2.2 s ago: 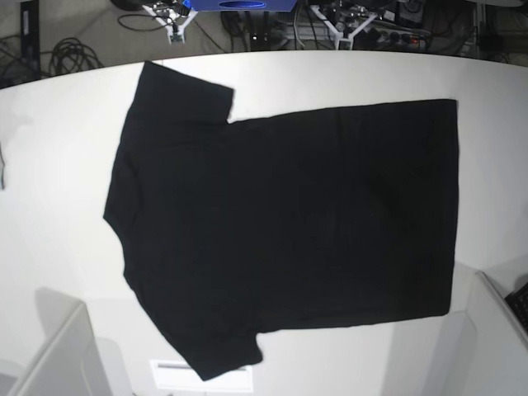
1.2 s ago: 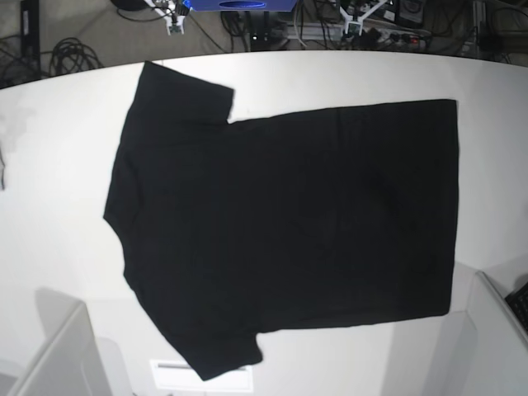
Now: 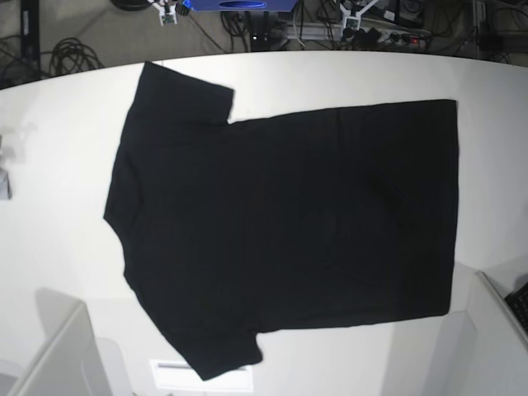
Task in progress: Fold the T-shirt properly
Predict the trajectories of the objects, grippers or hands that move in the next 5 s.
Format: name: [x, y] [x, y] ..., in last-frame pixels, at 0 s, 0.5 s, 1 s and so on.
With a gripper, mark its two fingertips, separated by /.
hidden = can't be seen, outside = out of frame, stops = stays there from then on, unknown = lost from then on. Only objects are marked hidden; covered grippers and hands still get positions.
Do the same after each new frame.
robot's left gripper: [345, 2]/[345, 2] outside [366, 3]/[365, 3] [396, 34]/[396, 34] [433, 61]/[433, 61] [473, 66]/[440, 72] [480, 72]/[451, 81] [465, 84]/[442, 98] [461, 86]/[442, 103] [454, 105]/[434, 122] [449, 114]/[439, 123]
robot's right gripper: [175, 3]/[175, 3] [158, 1]/[158, 1] [124, 9]/[124, 9] [82, 53]/[82, 53] [111, 107]/[98, 100] [131, 131]/[112, 118] [150, 128]/[131, 116] [157, 114]/[152, 111] [155, 110]/[155, 110] stops

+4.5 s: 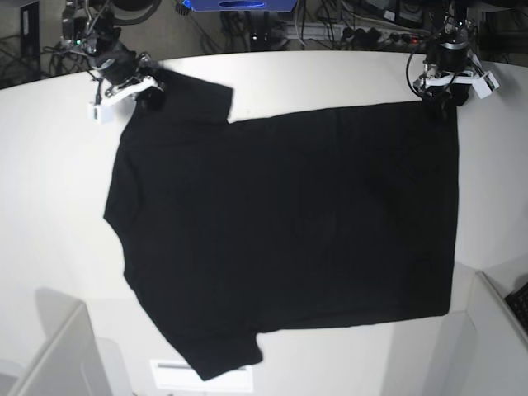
black T-shirt: [277, 219] [275, 214] [273, 209] [274, 201] [279, 194] [280, 198] [282, 210] [284, 225] [284, 232] stops
robot's left gripper: [454, 105]/[434, 122] [449, 114]/[439, 123] [441, 115]/[441, 115] [462, 102]/[461, 102] [452, 106]/[451, 106] [451, 117]/[450, 117] [456, 139]/[455, 140] [461, 152]/[461, 153] [466, 168]/[466, 168] [468, 178]/[468, 179] [463, 177]/[463, 178]
robot's right gripper: [153, 110]/[152, 110] [153, 111]/[152, 111] [140, 110]/[140, 110] [137, 101]/[137, 101] [139, 110]/[139, 110] [146, 134]/[146, 134] [150, 173]/[150, 173] [153, 204]/[153, 204] [156, 222]/[156, 222] [163, 229]/[163, 228] [160, 235]/[160, 235]

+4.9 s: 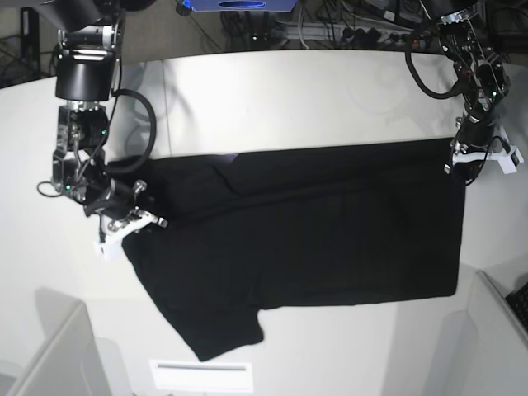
black T-shirt: [284, 233] [284, 233] [284, 233] [284, 233] [284, 233] [284, 233] [284, 233] [284, 233] [283, 225] [278, 205] [276, 176]
robot's left gripper: [466, 179]/[466, 179] [461, 184]/[461, 185] [477, 182]/[460, 203] [500, 161]/[480, 177] [510, 129]/[490, 151] [494, 111]/[475, 140] [476, 133]/[459, 163] [458, 157]/[447, 177] [453, 160]/[452, 161] [454, 137]/[453, 138] [452, 109]/[450, 110]
robot's right gripper: [161, 233]/[160, 233] [160, 236]/[160, 235] [163, 245]/[148, 236] [92, 223]/[81, 206] [105, 173]/[96, 153] [112, 181]/[104, 162] [123, 189]/[113, 171] [121, 190]/[111, 172] [117, 175]/[116, 174] [98, 145]/[98, 143] [97, 109]/[96, 108]

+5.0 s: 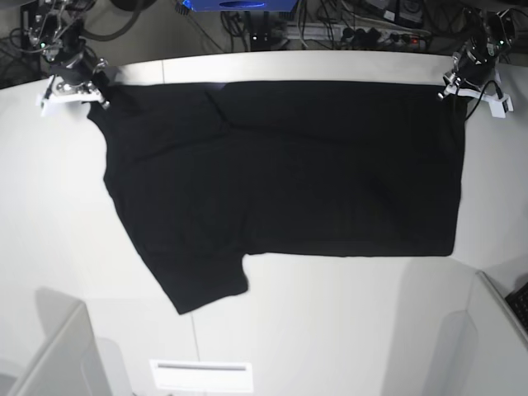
black T-shirt: [276, 176] [287, 168] [298, 160] stops
robot's left gripper: [452, 109]/[450, 110] [452, 99]/[450, 99] [483, 95]/[459, 112] outside/[518, 141] [525, 135]/[524, 135] [522, 133]/[522, 133] [522, 129]/[522, 129] outside/[508, 151] [505, 215]/[472, 231] [482, 235]/[450, 248] [479, 235]/[455, 246]
robot's right gripper: [97, 109]/[96, 108] [94, 105]/[94, 104] [99, 111]/[87, 95] [92, 178]/[79, 162] [148, 250]/[133, 235] [162, 273]/[137, 259] [182, 266]/[169, 262] [170, 263]/[170, 263] stops

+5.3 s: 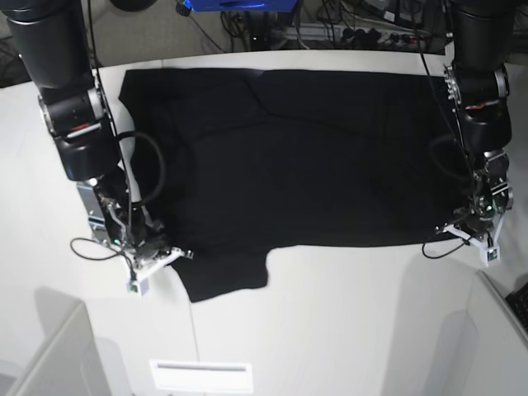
black T-shirt: [299, 165] [298, 163] [298, 159] [299, 153] [298, 141] [297, 129] [298, 123] [300, 120] [302, 118] [304, 118] [306, 121]
robot's left gripper: [466, 238]/[464, 238] [463, 226]/[462, 226] [461, 225]/[460, 226] [469, 207]/[467, 208] [471, 192]/[470, 192] [474, 179]/[473, 179] [481, 163]/[479, 163] [483, 147]/[482, 147] [483, 140]/[481, 139] [526, 148]/[487, 144] [478, 119]/[478, 119]
robot's right gripper: [169, 263]/[168, 263] [164, 260]/[164, 260] [164, 249]/[163, 249] [163, 238]/[163, 238] [146, 226]/[146, 226] [125, 203]/[125, 203] [131, 165]/[131, 165] [135, 132]/[134, 131] [145, 127]/[144, 127] [135, 128]/[123, 122] [177, 137]/[177, 137]

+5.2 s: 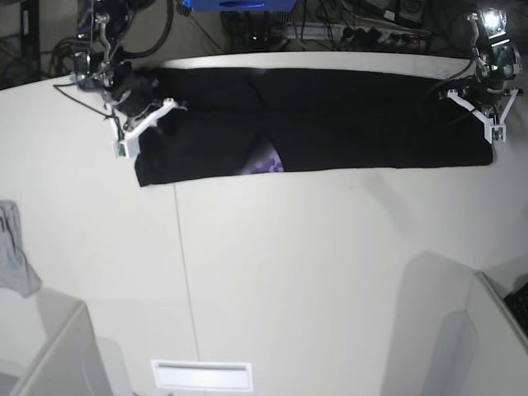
black T-shirt: [307, 122] [268, 164] stops
robot's left gripper: [466, 117]/[465, 117] [435, 162]/[435, 162] [479, 182]/[479, 182] [452, 117]/[452, 117] [416, 120]/[416, 120] [422, 154]/[422, 154] [435, 190]/[434, 190] [485, 178]/[485, 178] [407, 146]/[406, 146] [415, 141]/[414, 141] [423, 163]/[422, 163]
robot's right gripper: [167, 133]/[167, 133] [121, 178]/[121, 178] [132, 200]/[132, 200] [188, 155]/[188, 155] [188, 155]/[188, 155] [187, 155]/[187, 155] [187, 155]/[187, 155] [186, 156]/[186, 156] stops

